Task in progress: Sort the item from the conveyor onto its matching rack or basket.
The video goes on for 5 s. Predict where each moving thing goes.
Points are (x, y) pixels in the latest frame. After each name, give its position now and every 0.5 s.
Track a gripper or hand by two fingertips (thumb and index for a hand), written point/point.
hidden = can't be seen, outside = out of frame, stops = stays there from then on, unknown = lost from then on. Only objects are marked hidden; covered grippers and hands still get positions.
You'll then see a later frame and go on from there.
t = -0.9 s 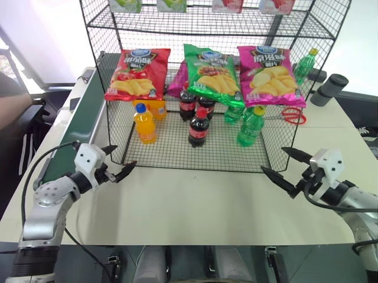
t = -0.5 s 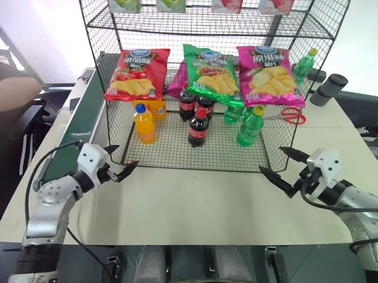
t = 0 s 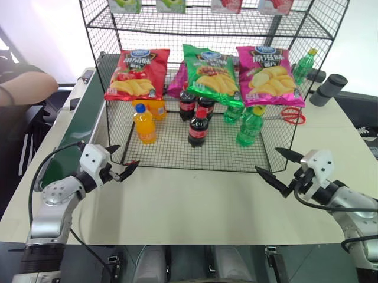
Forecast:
cola bottle with red cap: (198, 128) (198, 128) (198, 128) (195, 128) (121, 107) (69, 42) (92, 39) (97, 50) (94, 61) (87, 72) (79, 86)
left gripper: (121, 145)/(140, 160) (120, 145)/(140, 160) (119, 145)/(139, 159) (120, 143)/(140, 158) (120, 143)/(140, 157) (120, 142)/(140, 156) (119, 143)/(140, 156) (118, 142)/(139, 155) (74, 128)/(103, 135) (54, 134)/(85, 135) (52, 140)/(82, 138)
right gripper: (275, 148)/(255, 166) (273, 149)/(253, 167) (271, 148)/(252, 166) (271, 149)/(252, 167) (270, 147)/(251, 165) (267, 144)/(249, 162) (265, 142)/(246, 161) (261, 140)/(242, 158) (256, 140)/(238, 158) (241, 141)/(225, 160) (224, 147)/(210, 169)
human hand: outside (129, 104)/(142, 110) (182, 107)/(197, 106) (194, 108)/(202, 111) (108, 75)/(125, 66) (54, 16)/(67, 12) (79, 17)/(90, 12) (82, 13)/(91, 6) outside outside outside

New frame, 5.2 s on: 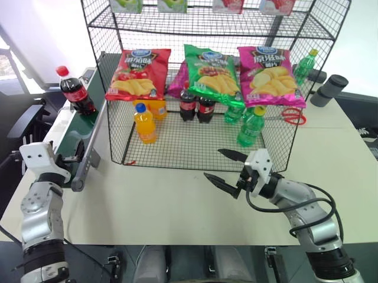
cola bottle with red cap: (76, 93) (66, 111) (56, 128) (45, 145) (112, 133) (180, 156) (194, 156) (204, 139) (204, 136) (204, 133) (204, 130)
left gripper: (52, 141)/(82, 139) (48, 144)/(77, 140) (46, 146)/(73, 140) (44, 147)/(69, 140) (118, 139)/(137, 147) (182, 156)/(193, 178) (190, 157)/(200, 179) (161, 143)/(177, 160) (156, 142)/(174, 159) (152, 142)/(170, 158) (145, 140)/(163, 156)
right gripper: (217, 150)/(204, 173) (212, 153)/(198, 177) (208, 156)/(195, 180) (203, 158)/(191, 183) (197, 149)/(186, 175) (192, 145)/(180, 170) (200, 143)/(184, 162) (210, 129)/(194, 138) (223, 135)/(206, 147) (237, 141)/(219, 156) (260, 144)/(242, 163)

